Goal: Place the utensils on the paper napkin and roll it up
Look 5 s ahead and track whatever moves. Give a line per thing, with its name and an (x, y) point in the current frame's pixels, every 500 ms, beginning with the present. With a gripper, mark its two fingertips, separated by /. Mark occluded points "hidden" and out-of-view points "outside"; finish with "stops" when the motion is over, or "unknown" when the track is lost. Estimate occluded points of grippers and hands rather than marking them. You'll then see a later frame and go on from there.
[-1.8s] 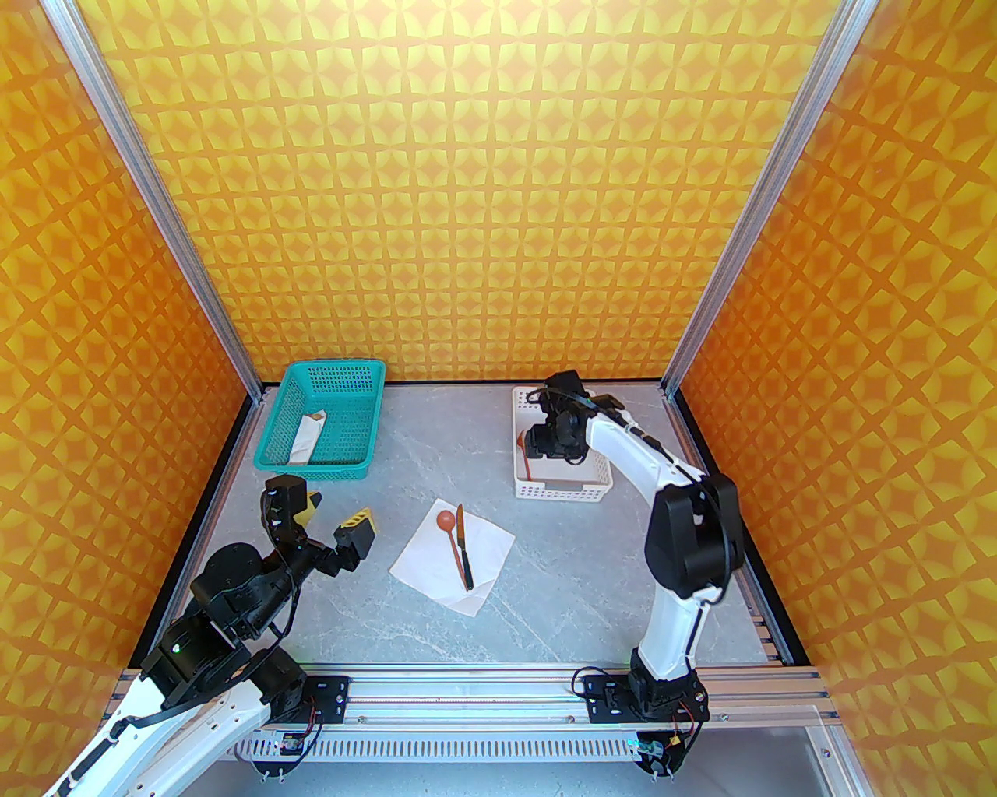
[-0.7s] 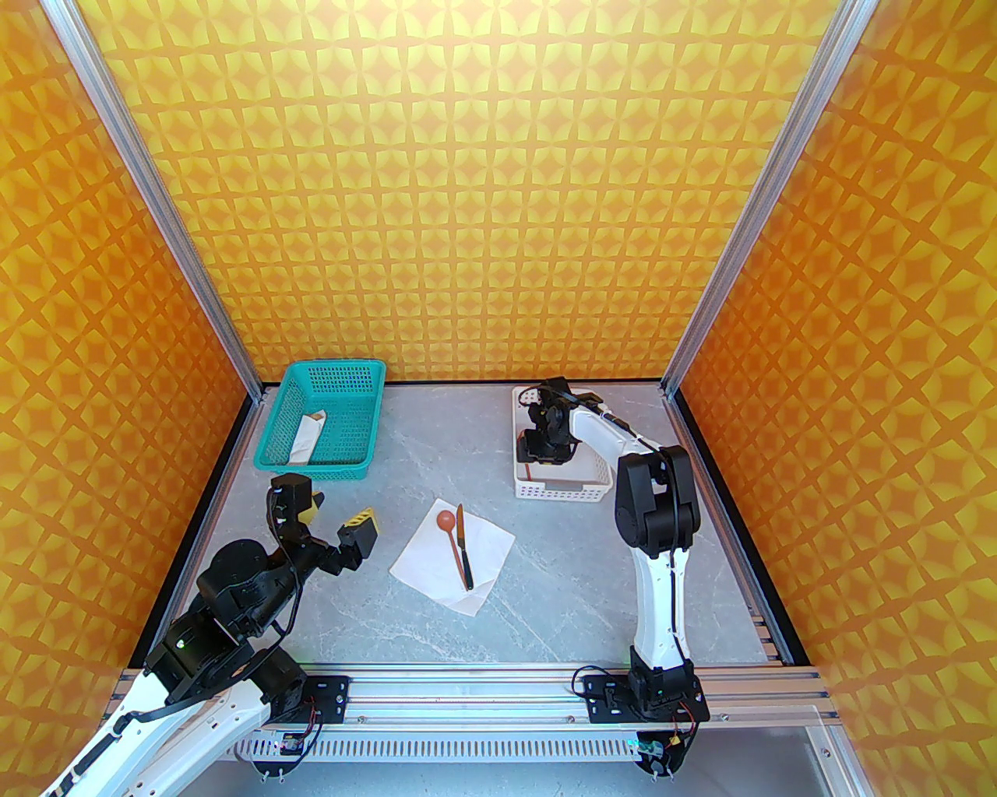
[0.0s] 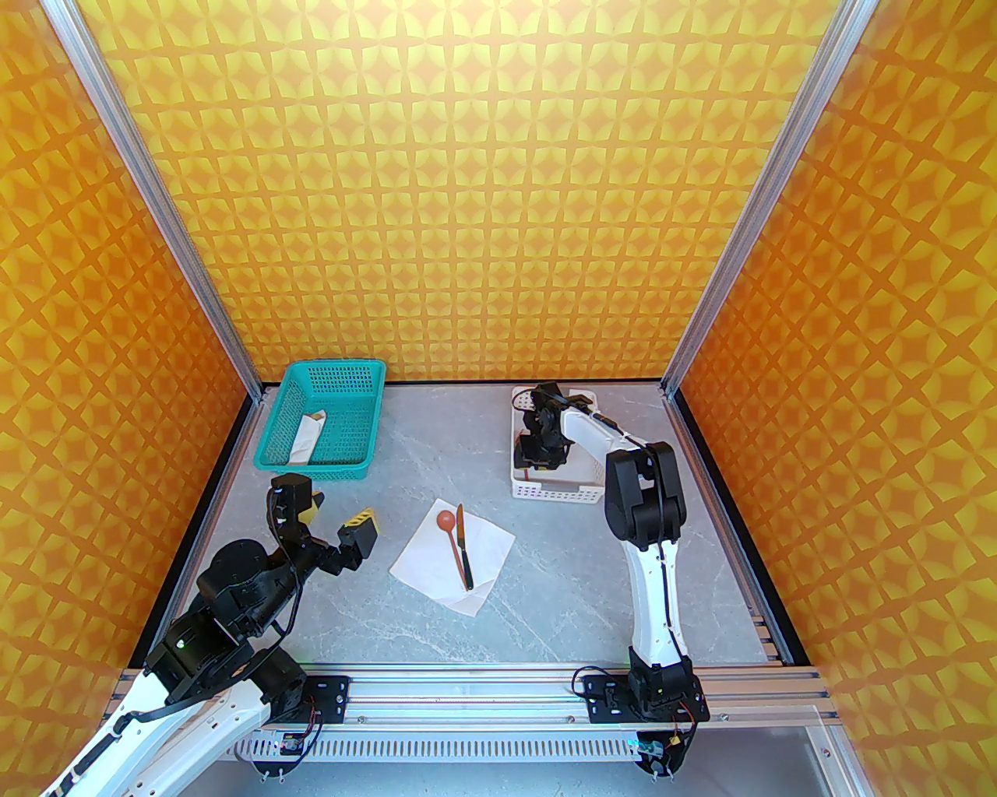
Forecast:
orange fork: (523, 459) (526, 458) (528, 458) (528, 458) (528, 457) (528, 456) (534, 450) (542, 441) (545, 423) (537, 420) (514, 459)
right gripper: (516, 465)/(534, 459) (521, 466)/(534, 461) (524, 466)/(534, 462) (526, 465)/(533, 462) (527, 465)/(533, 462) (527, 464)/(533, 461) (532, 455)/(538, 452) (538, 444)/(545, 441) (544, 428)/(550, 425) (536, 430)/(542, 427) (513, 469)/(519, 465)

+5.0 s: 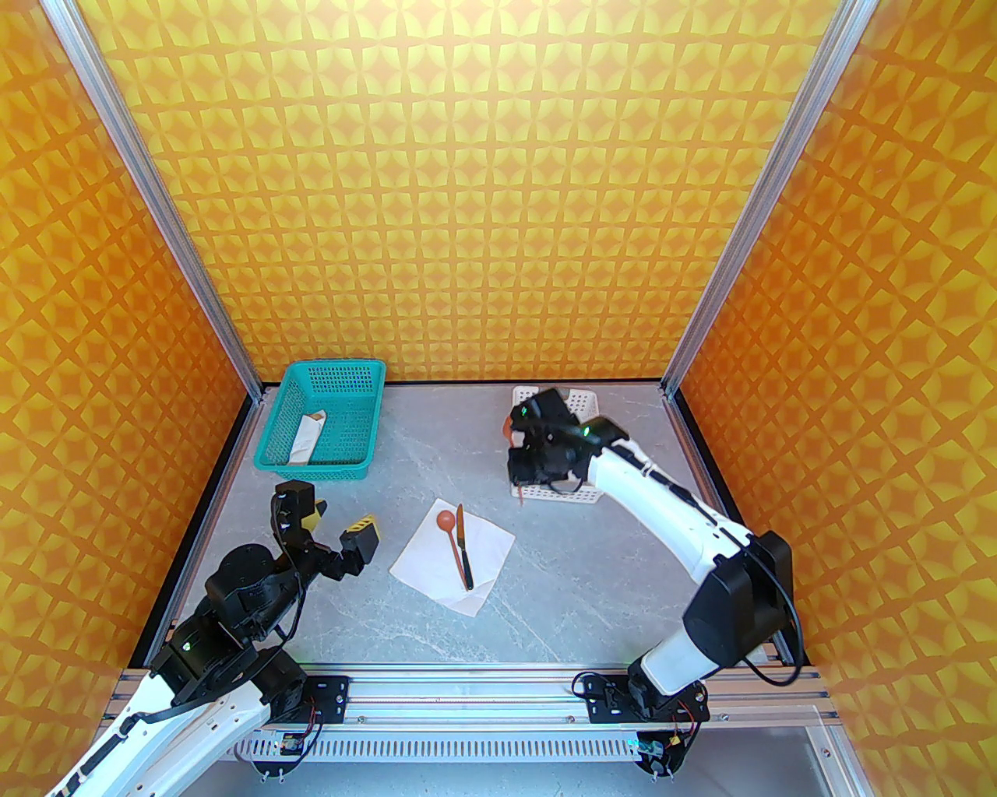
orange fork: (514, 459) (483, 502) (452, 543) (449, 551) stops
left gripper: (324, 504)/(371, 520) (324, 506)/(371, 521) (324, 507)/(371, 521) (325, 507)/(372, 521) (327, 507)/(374, 521) (329, 507)/(375, 520) (329, 507)/(375, 520) (329, 507)/(375, 520) (331, 511)/(378, 527) (361, 523)/(409, 558) (395, 536)/(441, 591)
right gripper: (513, 469)/(519, 465) (482, 511)/(488, 508) (452, 552)/(459, 549) (449, 564)/(455, 561) (451, 568)/(457, 564) (452, 568)/(458, 565) (450, 569)/(461, 565) (449, 570)/(462, 565) (447, 556)/(461, 550) (483, 532)/(495, 523) (522, 515)/(532, 503)

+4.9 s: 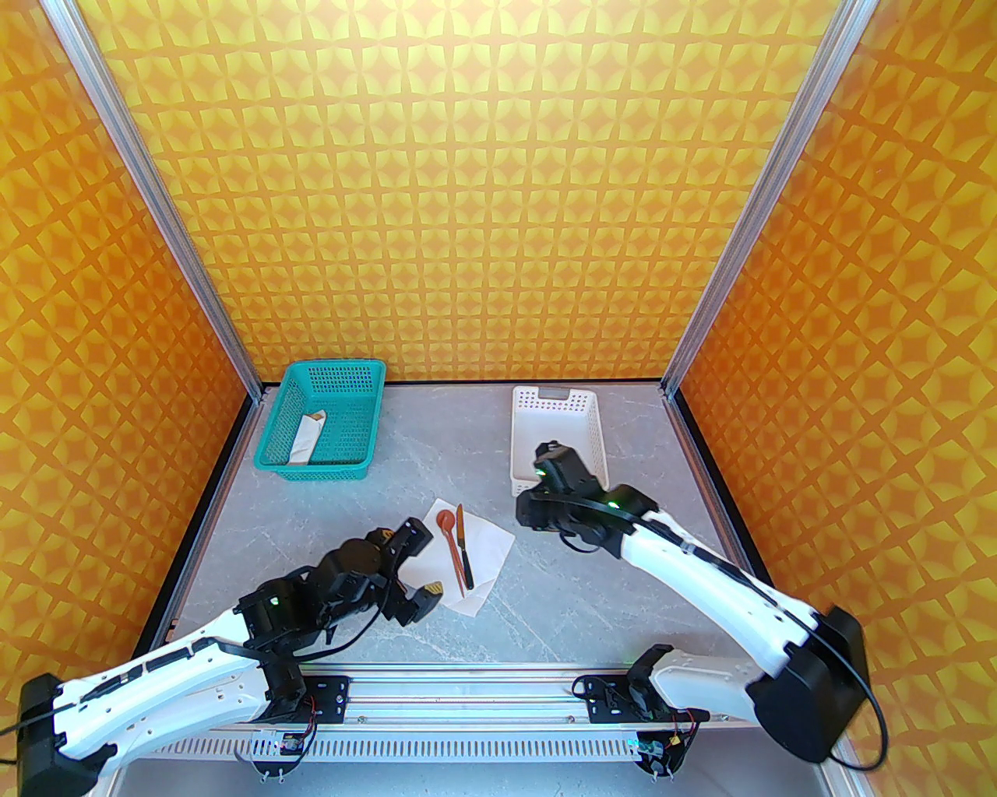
left gripper: (391, 534)/(439, 587) (410, 546)/(450, 606) (429, 558)/(461, 625) (453, 579)/(472, 628) (466, 597)/(475, 623) (470, 607)/(474, 618) (471, 605)/(475, 609) (469, 590)/(472, 595) (464, 578)/(467, 582) (460, 571)/(463, 576) (457, 569)/(460, 573)
right gripper: (519, 512)/(530, 500) (533, 527)/(542, 514) (547, 542)/(555, 528) (550, 545)/(558, 531) (549, 545)/(557, 531) (548, 545)/(556, 531) (546, 545)/(554, 531) (540, 551)/(547, 537) (525, 569)/(530, 555) (504, 587)/(509, 575) (490, 589)/(494, 579)

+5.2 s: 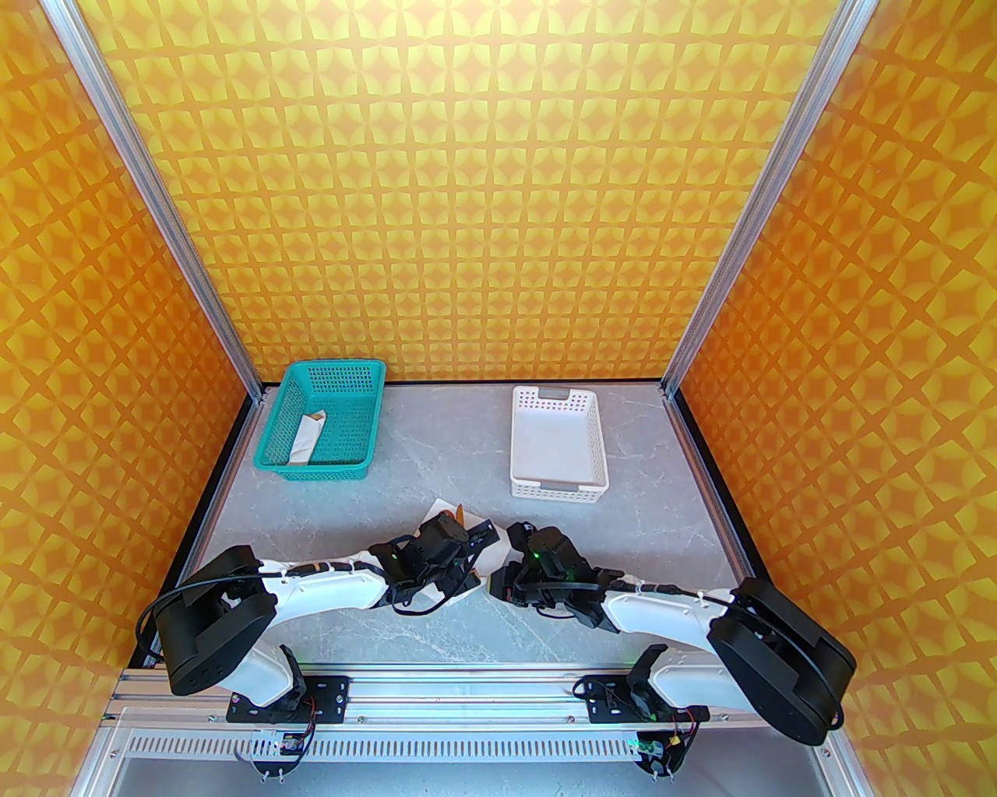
left gripper: (456, 568)/(460, 573) (456, 568)/(460, 573) (456, 568)/(460, 573) (449, 556)/(464, 571) (421, 550)/(441, 571) (444, 578)/(456, 595) stops

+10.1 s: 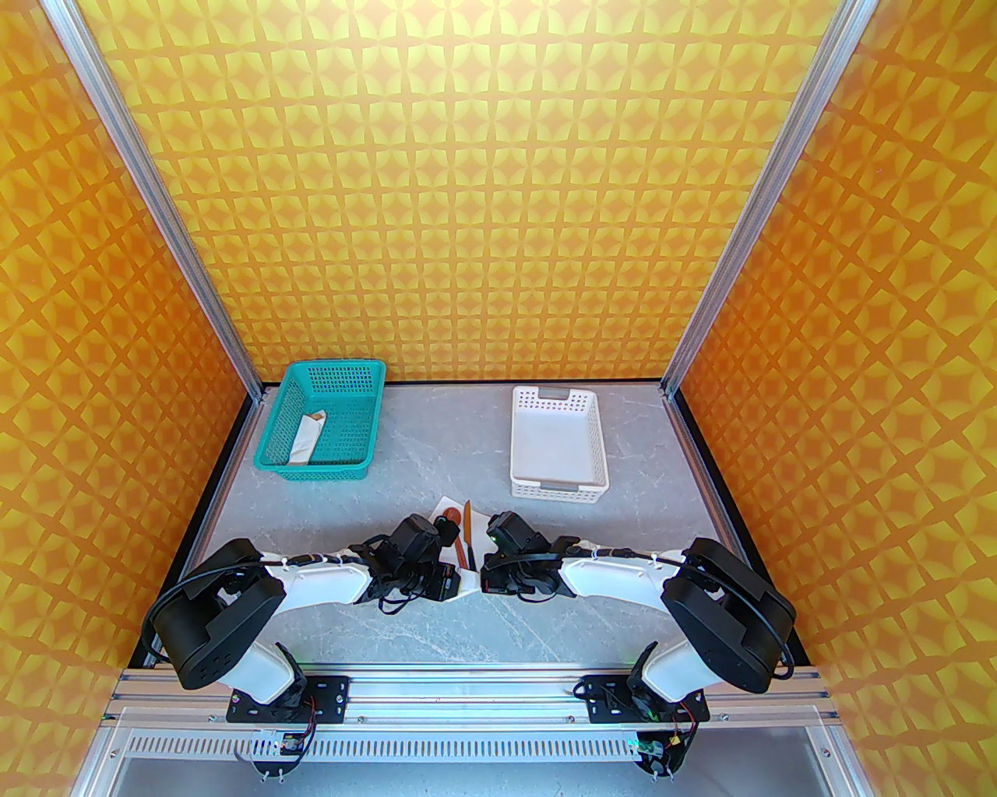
right gripper: (481, 585)/(484, 578) (481, 583)/(484, 573) (482, 571)/(486, 561) (482, 559)/(487, 547) (480, 549)/(485, 537) (471, 548)/(474, 538) (466, 550)/(469, 541) (469, 545)/(473, 536) (479, 535)/(482, 526) stops

